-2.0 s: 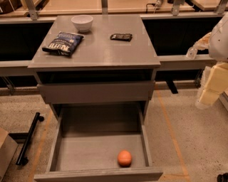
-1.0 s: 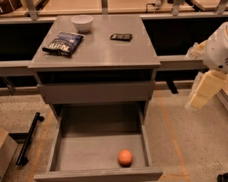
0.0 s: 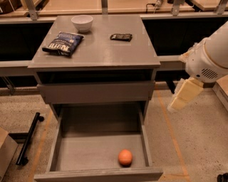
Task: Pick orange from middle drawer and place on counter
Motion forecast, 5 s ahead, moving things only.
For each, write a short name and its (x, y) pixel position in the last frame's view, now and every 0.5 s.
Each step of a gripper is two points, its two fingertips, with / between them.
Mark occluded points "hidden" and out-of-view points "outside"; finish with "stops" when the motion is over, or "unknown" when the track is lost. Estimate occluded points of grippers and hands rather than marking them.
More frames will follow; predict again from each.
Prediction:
robot gripper: (171, 109)/(180, 58) (161, 117)/(170, 71) (153, 123)/(163, 82) (146, 127)/(158, 91) (143, 129)/(156, 94) (138, 136)/(152, 105) (132, 143)/(147, 117) (128, 147)/(143, 123) (127, 148)/(142, 125) (121, 148)/(138, 128) (118, 152)/(135, 133)

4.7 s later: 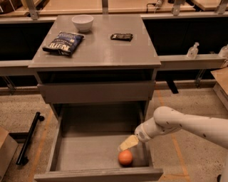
orange: (125, 157) (125, 157) (125, 157) (125, 157) (125, 157) (127, 152) (131, 138) (136, 118) (143, 97) (147, 81) (147, 78)
robot gripper: (120, 149)/(137, 129) (117, 153)/(134, 135) (116, 156)/(133, 141) (117, 159)/(130, 147) (118, 159)/(129, 150) (120, 153)/(130, 145) (124, 138)/(132, 131) (131, 119)/(136, 111) (137, 99)/(142, 90) (142, 85)/(146, 74) (141, 82)/(146, 71)

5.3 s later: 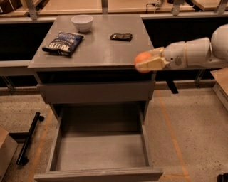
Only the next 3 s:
orange: (144, 63) (139, 45) (139, 46) (137, 43) (132, 35) (126, 33) (118, 42)
robot gripper: (136, 66)/(142, 54) (131, 50)/(137, 37) (131, 50)/(137, 38) (128, 47)/(137, 35) (123, 38)/(134, 28) (117, 35)/(128, 26) (110, 43)/(120, 33)

